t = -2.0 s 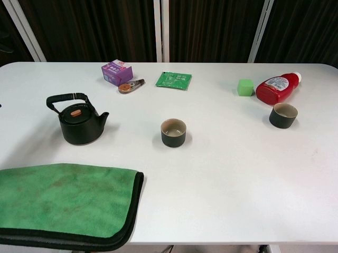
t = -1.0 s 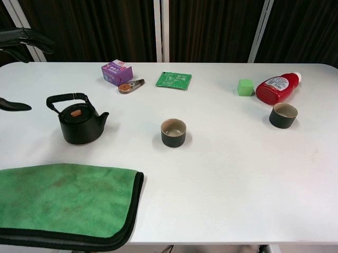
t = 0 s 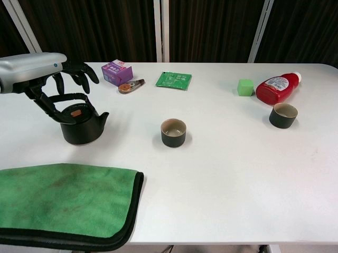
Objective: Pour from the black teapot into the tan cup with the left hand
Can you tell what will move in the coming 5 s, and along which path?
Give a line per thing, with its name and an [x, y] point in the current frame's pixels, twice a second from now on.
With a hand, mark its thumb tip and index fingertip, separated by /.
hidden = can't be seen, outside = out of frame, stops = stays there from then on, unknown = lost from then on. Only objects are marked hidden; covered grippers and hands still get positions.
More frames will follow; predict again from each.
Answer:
five-fingered robot hand: [76, 122]/[98, 83] [78, 124]/[98, 89] [76, 125]/[92, 96] [71, 124]/[86, 99] [71, 125]/[82, 102] [72, 127]/[79, 106] [73, 130]/[77, 110] [73, 131]/[75, 110] [73, 129]/[70, 107] [73, 127]/[64, 106] [75, 126]/[63, 105]

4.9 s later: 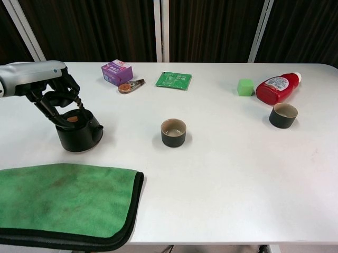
black teapot: [77, 126] [81, 125] [82, 123] [81, 121] [77, 119] [74, 114] [69, 106] [77, 101] [91, 96] [125, 96] [146, 97]
five-fingered robot hand: [74, 127]/[63, 106] [78, 122]/[64, 102] [88, 117]/[66, 100] [97, 94]/[67, 97] [95, 99]/[65, 95] [89, 94]/[62, 91] [87, 92]/[62, 86] [97, 85]/[70, 79] [112, 81]/[86, 73] [150, 84]/[127, 72] [173, 86]/[152, 74]

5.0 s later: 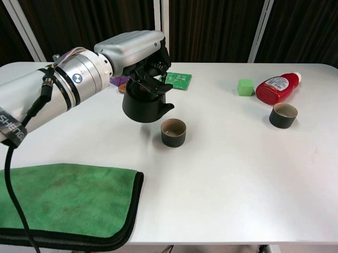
black teapot: [146, 97] [145, 96] [147, 94] [149, 95] [147, 94] [146, 94] [145, 95] [147, 95] [133, 88] [101, 92] [88, 101]
five-fingered robot hand: [173, 86]/[152, 74] [172, 86]/[152, 74] [175, 86]/[155, 74] [177, 88]/[159, 76] [176, 88]/[159, 77] [176, 88]/[158, 77] [175, 87]/[156, 76] [175, 83]/[153, 72] [156, 71]/[132, 63] [120, 75]/[95, 69] [105, 84]/[81, 79]

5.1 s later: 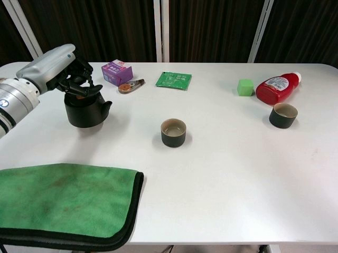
black teapot: [86, 102] [82, 107] [82, 113] stops
five-fingered robot hand: [102, 86]/[78, 81] [98, 92]/[74, 87] [99, 98]/[75, 93] [100, 99]/[76, 94] [102, 108]/[76, 94] [107, 103]/[76, 93] [109, 98]/[78, 94] [110, 96]/[83, 95] [110, 94]/[87, 95] [109, 91]/[91, 91] [106, 86]/[94, 85]

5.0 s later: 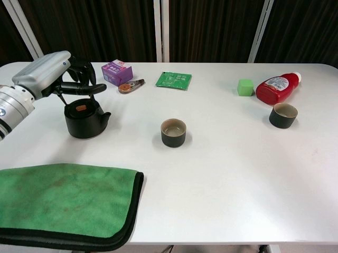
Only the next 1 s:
five-fingered robot hand: [106, 86]/[94, 85] [71, 51]/[69, 33] outside

